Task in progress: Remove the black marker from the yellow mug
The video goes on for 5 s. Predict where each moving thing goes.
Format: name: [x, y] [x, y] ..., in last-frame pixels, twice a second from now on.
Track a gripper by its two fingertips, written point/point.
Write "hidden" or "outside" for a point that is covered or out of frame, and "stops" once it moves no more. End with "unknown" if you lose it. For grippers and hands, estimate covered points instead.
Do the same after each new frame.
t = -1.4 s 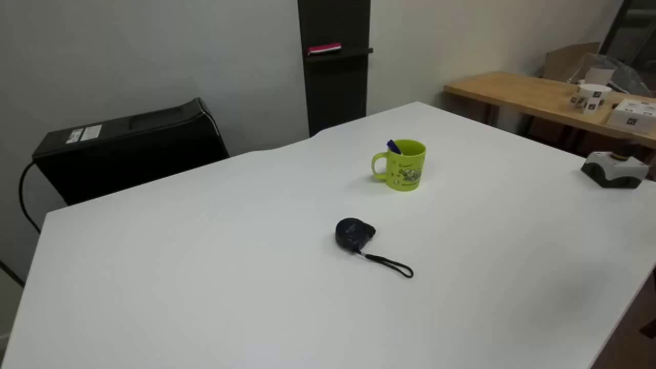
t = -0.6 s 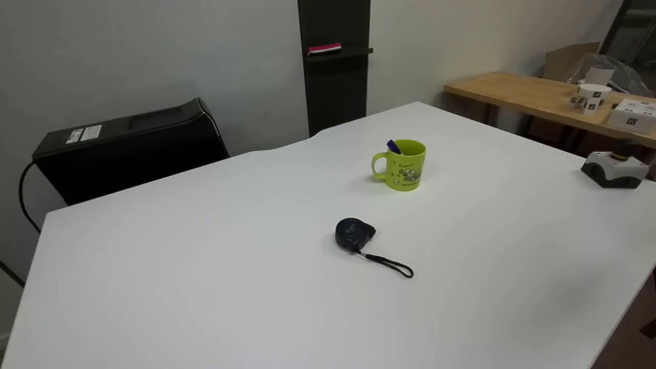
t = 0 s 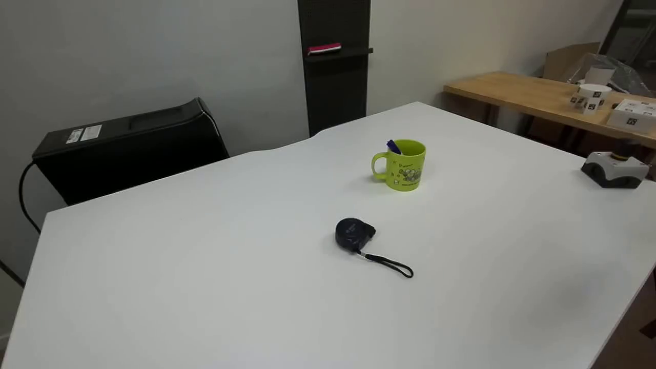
gripper: outside outside outside outside outside outside [604, 8]/[587, 8] [569, 58]/[549, 63] [540, 94]/[519, 102] [506, 119]/[482, 130] [479, 130]/[453, 143]

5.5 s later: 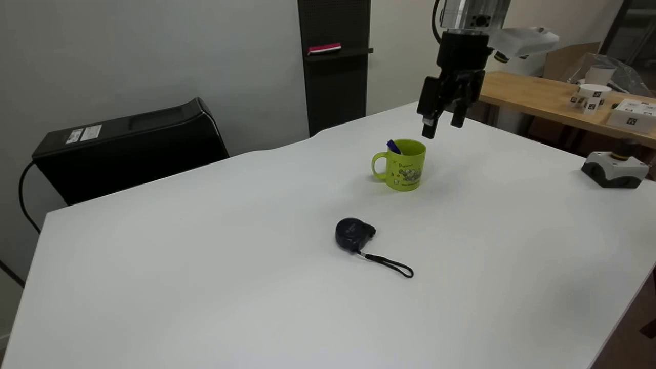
gripper: [455, 126]/[429, 137] [434, 129]/[407, 139] [421, 135]/[394, 145] [423, 136]/[396, 147] [417, 132]/[389, 143] [413, 132]/[384, 143] [415, 132]/[386, 143] [416, 135]/[388, 146] [417, 141]/[392, 151] [411, 146]/[401, 151] [405, 149]/[405, 149]

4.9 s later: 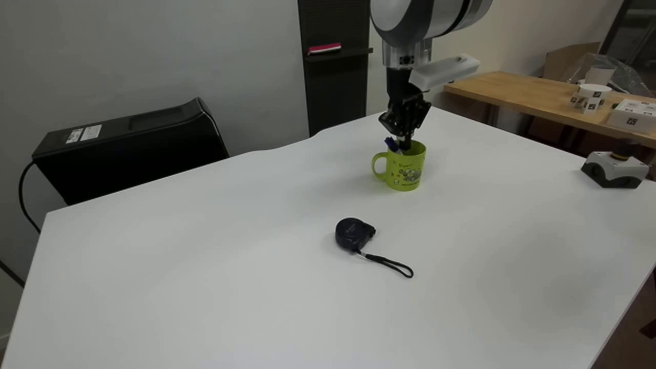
white marker with dark blue cap: [401, 159] [401, 159] [401, 160] [401, 161] [402, 162] [403, 160] [404, 158] [404, 157] [406, 154] [415, 130] [425, 100]
gripper: [405, 149]/[405, 149] [411, 145]/[401, 150] [418, 137]/[394, 149] [415, 135]/[387, 149] [414, 132]/[386, 145] [413, 133]/[386, 146] [406, 140]/[393, 146] [402, 142]/[399, 143] [403, 142]/[401, 143] [415, 109]/[413, 110] [427, 83]/[424, 84]

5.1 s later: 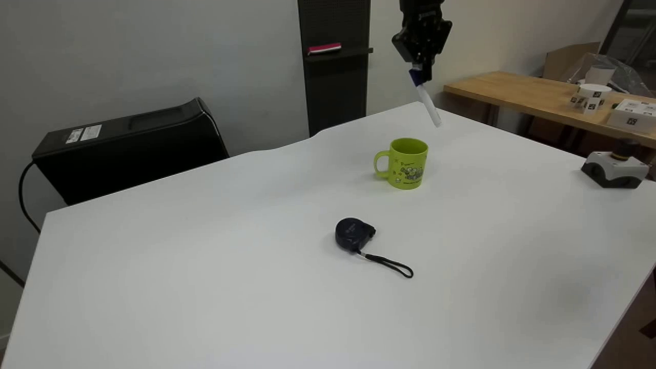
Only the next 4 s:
white marker with dark blue cap: [425, 97] [409, 116] [410, 139] [420, 172] [426, 200] [428, 217] [424, 233] stops
gripper: [425, 81]/[422, 82] [404, 97]/[401, 97] [407, 120]/[404, 120] [416, 155]/[413, 155] [421, 183]/[419, 184] [423, 195]/[420, 196] [428, 180]/[411, 187] [432, 103]/[406, 112] [449, 70]/[422, 79]

